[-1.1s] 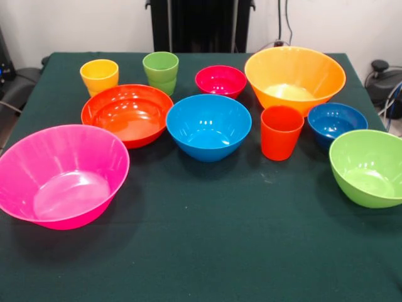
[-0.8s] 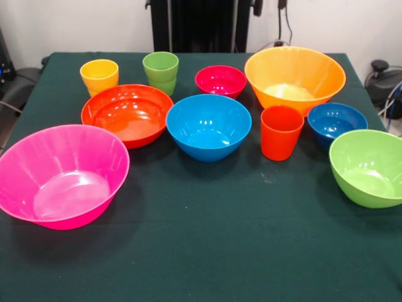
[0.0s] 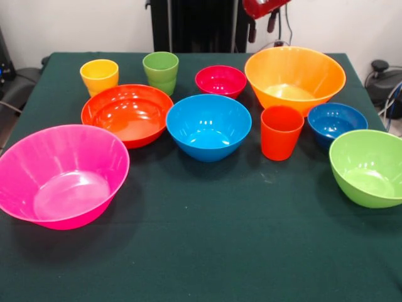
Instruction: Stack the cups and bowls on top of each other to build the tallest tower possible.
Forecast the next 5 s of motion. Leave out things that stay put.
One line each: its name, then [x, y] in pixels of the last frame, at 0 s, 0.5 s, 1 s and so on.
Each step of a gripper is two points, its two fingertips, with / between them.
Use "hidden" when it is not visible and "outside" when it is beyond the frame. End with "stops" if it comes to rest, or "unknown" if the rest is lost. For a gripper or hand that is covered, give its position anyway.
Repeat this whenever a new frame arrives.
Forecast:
robot gripper: [251, 42]/[270, 31] [237, 44]/[255, 34] [220, 46]/[238, 36] [212, 60]/[230, 51] [207, 71]/[225, 62] [203, 75]/[221, 66] [200, 76]/[218, 68] [199, 76]/[218, 68] [200, 71]/[220, 63] [201, 65]/[221, 58] [201, 65]/[221, 57]

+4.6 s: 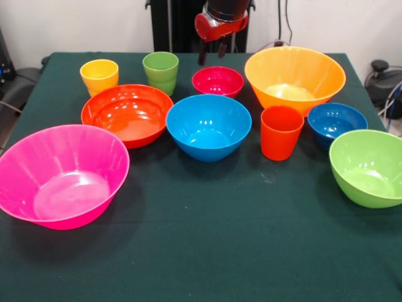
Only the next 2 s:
robot gripper: [201, 64]/[221, 57] [201, 65]/[221, 57] [199, 68]/[220, 61] [205, 76]/[226, 68] [207, 84]/[228, 77]

